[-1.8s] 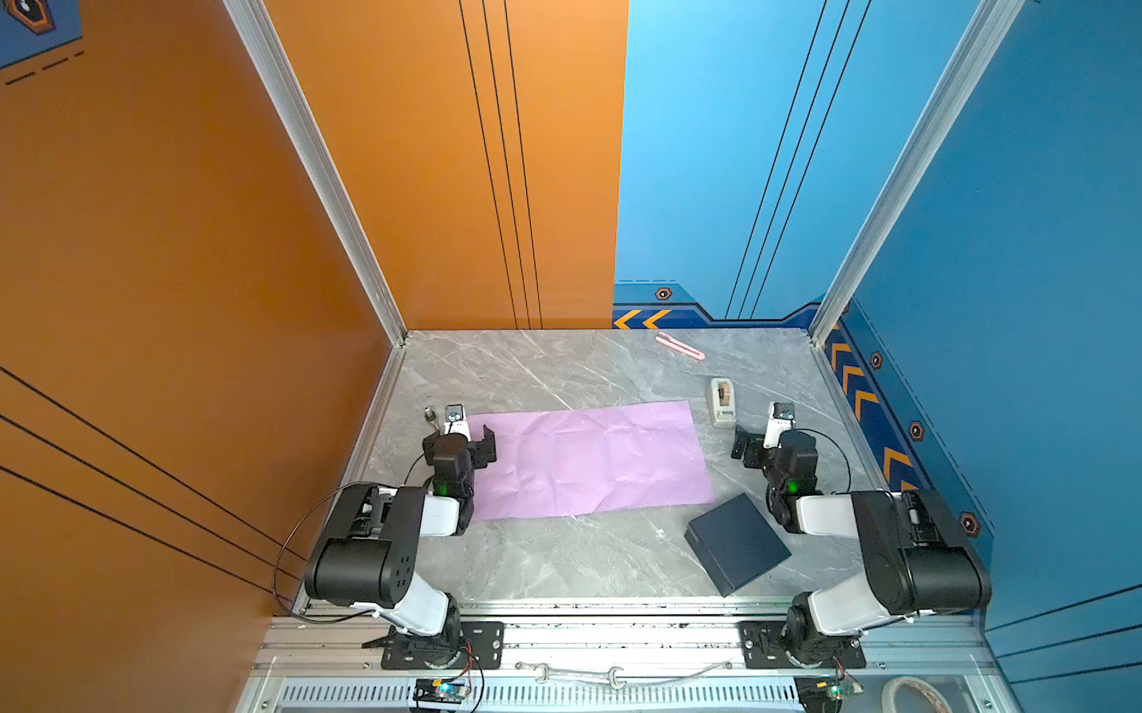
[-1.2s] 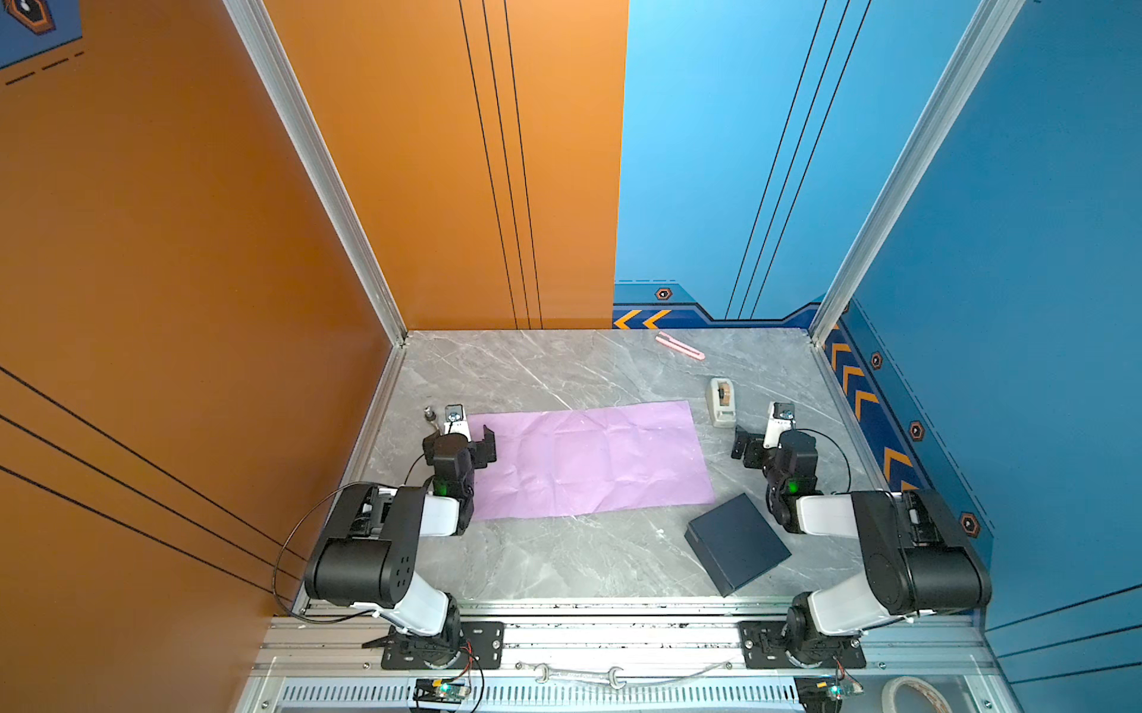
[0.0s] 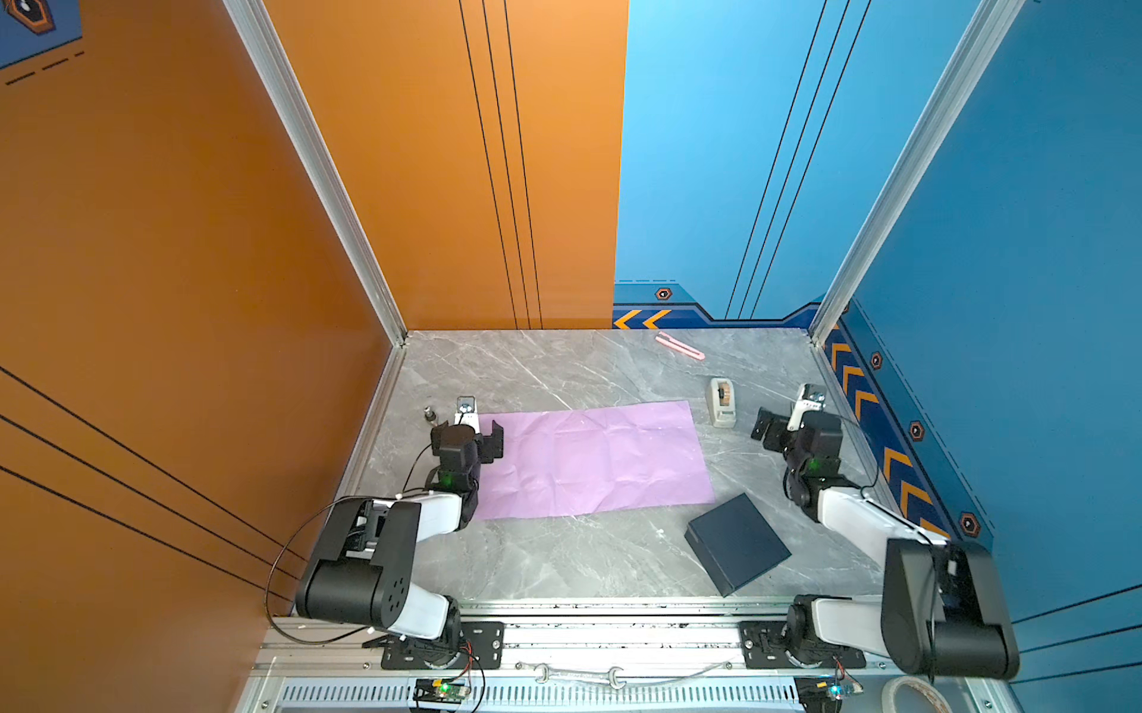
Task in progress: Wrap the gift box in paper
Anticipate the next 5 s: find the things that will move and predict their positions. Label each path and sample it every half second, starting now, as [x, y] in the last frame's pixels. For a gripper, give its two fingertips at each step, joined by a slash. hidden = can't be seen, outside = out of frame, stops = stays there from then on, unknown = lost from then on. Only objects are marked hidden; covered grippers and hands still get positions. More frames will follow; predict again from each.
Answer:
robot's left gripper: [450, 424]/[493, 424] [499, 397]/[540, 397] [532, 496]/[567, 494] [540, 521]/[574, 520] [545, 512]/[578, 510] [563, 488]/[596, 487] [631, 466]/[660, 470] [687, 484]/[713, 491] [704, 506]/[728, 514] [710, 517]/[732, 525] [703, 508]/[726, 517]
robot's right gripper: [759, 412]/[804, 422] [738, 424]/[782, 435] [730, 440]/[768, 459] [725, 442]/[761, 462] [723, 443]/[759, 463] [756, 450]/[791, 482] [778, 514]/[818, 560] [738, 534]/[774, 578] [729, 533]/[762, 576] [729, 535]/[753, 574] [723, 530]/[743, 564]

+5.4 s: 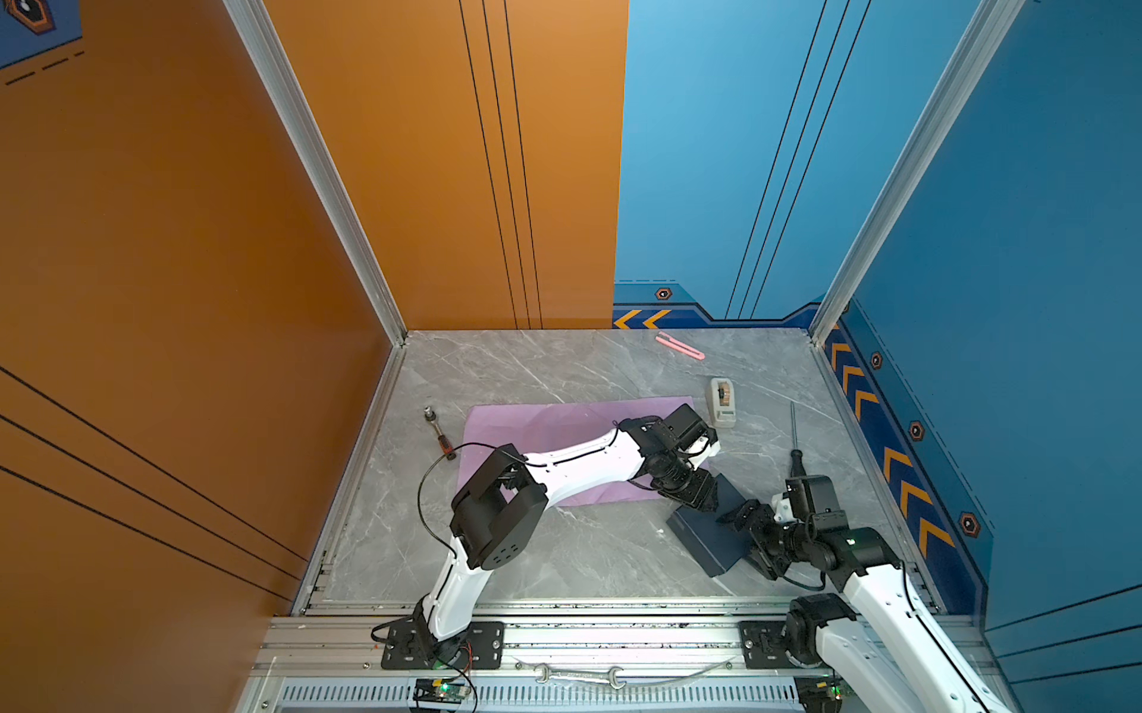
dark blue gift box: [716, 524] [705, 510] [692, 494] [680, 478] [657, 462] [617, 445] [592, 438] stops
robot's left gripper: [696, 502]/[719, 511] [684, 490]/[707, 499] [676, 485]/[699, 494] [663, 470]/[686, 478] [627, 451]/[650, 455] [582, 442]/[605, 441] [562, 446]/[585, 444] stops
robot's right gripper: [718, 521]/[738, 553] [711, 504]/[731, 532] [706, 494]/[726, 519] [695, 474]/[718, 496] [659, 446]/[685, 463] [610, 421]/[636, 435] [591, 421]/[616, 432] [584, 426]/[609, 437] stops

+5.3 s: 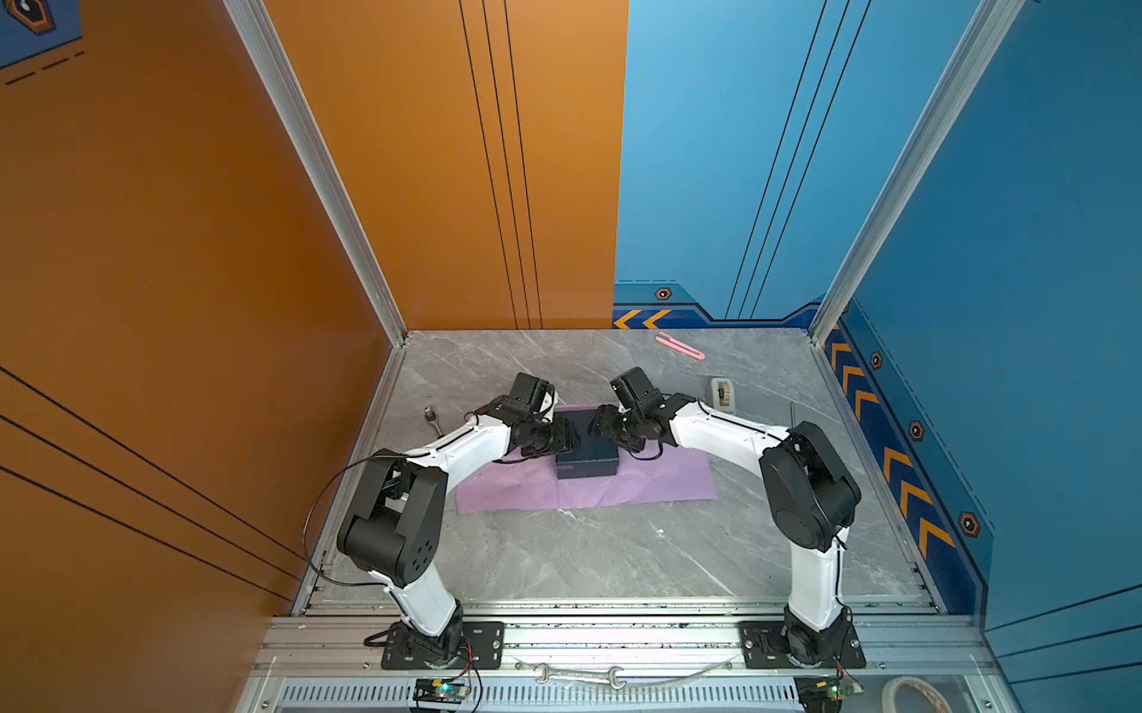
robot's left gripper: [558, 447]/[581, 443] [552, 446]/[582, 440] [548, 404]/[580, 399] [540, 427]/[571, 418] [566, 408]/[596, 404] [586, 427]/[615, 426] stops
robot's right gripper: [588, 429]/[612, 439] [582, 426]/[616, 439] [659, 399]/[688, 414] [695, 431]/[724, 446] [685, 441]/[709, 456] [678, 441]/[700, 456] [670, 432]/[689, 448] [667, 412]/[688, 426] [674, 428]/[704, 435] [656, 424]/[678, 438] [651, 402]/[664, 419]

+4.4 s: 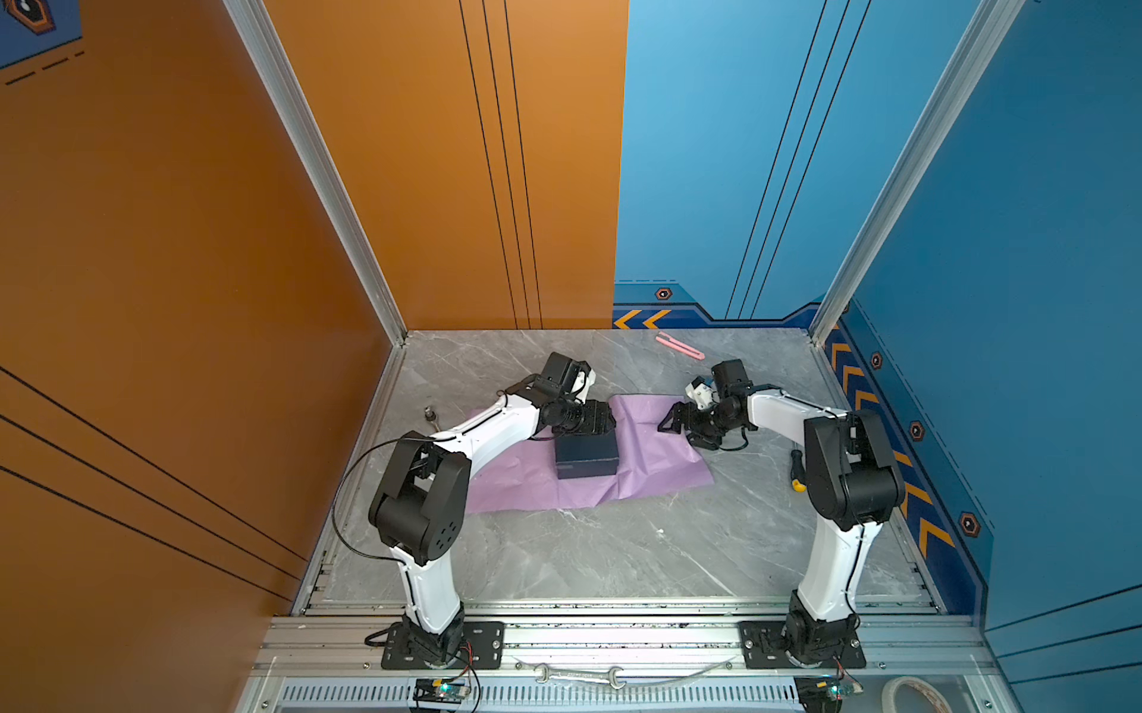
robot's left gripper: [587, 426]/[615, 425] [589, 425]/[616, 425] [589, 425]/[616, 425] [589, 425]/[616, 425] [585, 422]/[614, 421] [551, 419]/[581, 416] [550, 437]/[580, 432] [562, 439]/[592, 434] [572, 438]/[601, 434] stops
robot's right gripper: [660, 430]/[684, 441] [652, 404]/[666, 421] [661, 413]/[675, 429] [680, 427]/[687, 436] [686, 431]/[687, 431] [694, 435]/[694, 435] [694, 432]/[694, 432] [692, 427]/[693, 427] [685, 413]/[686, 413] [662, 412]/[662, 413] [638, 416]/[638, 416]

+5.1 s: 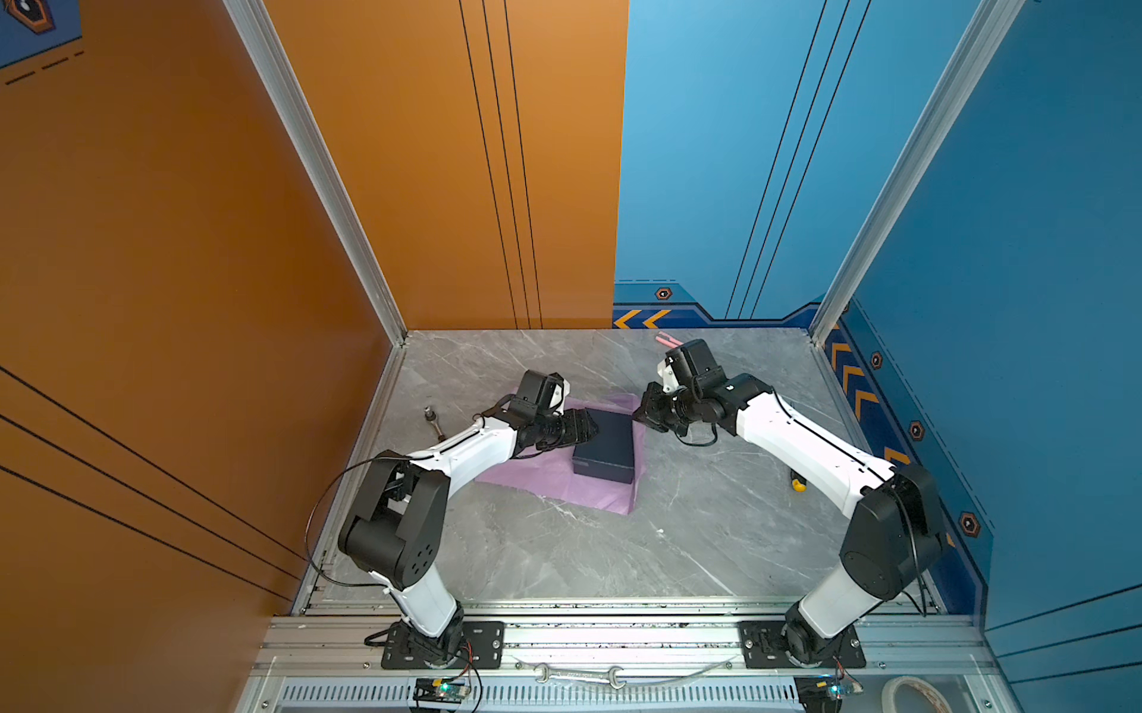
robot's right gripper: [634, 416]/[635, 417] [619, 421]/[620, 422] [607, 431]/[610, 432] [591, 435]/[609, 442] [590, 433]/[601, 439] [593, 435]/[598, 438] [604, 424]/[622, 433] [629, 441]/[650, 451] [619, 444]/[641, 452] stops

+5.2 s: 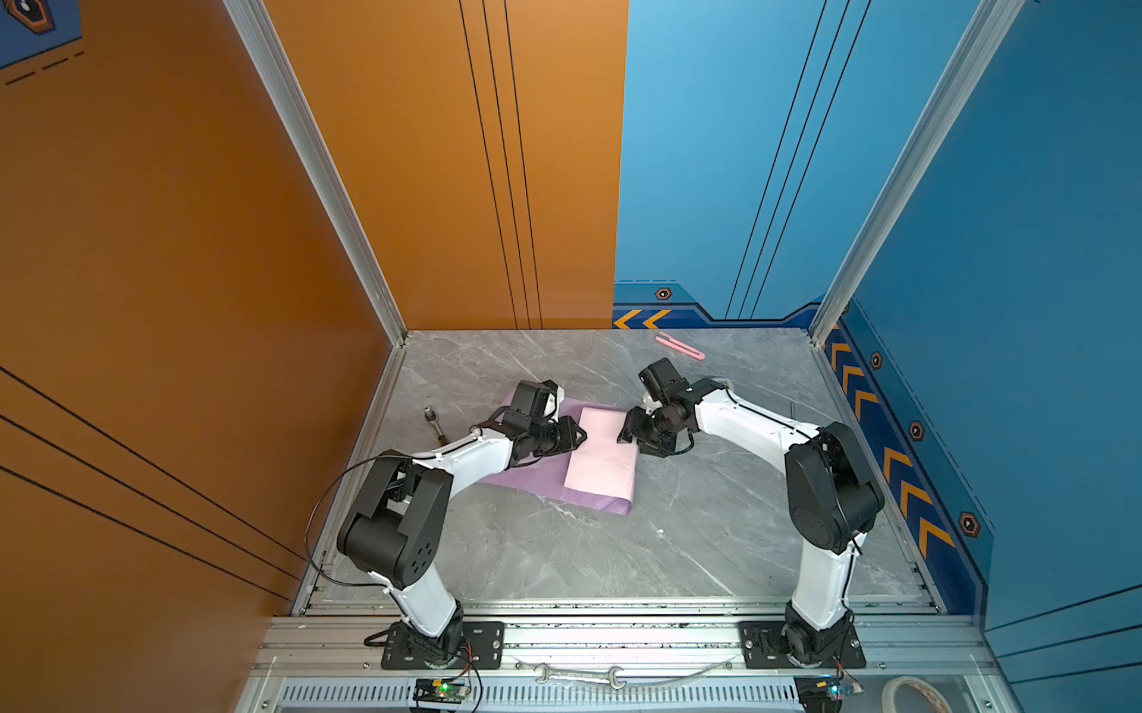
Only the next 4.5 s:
purple wrapping paper: [571, 455] [585, 462] [585, 462] [583, 462] [583, 462] [583, 462] [583, 461] [583, 460] [598, 455] [616, 450]
robot's left gripper: [577, 440]/[587, 437] [592, 448]/[602, 445] [590, 447]/[600, 443] [579, 447]/[598, 442] [509, 474]/[531, 458] [485, 527]/[503, 505] [506, 493]/[522, 473] [510, 464]/[518, 456] [536, 447]/[537, 447] [596, 438]/[597, 438]

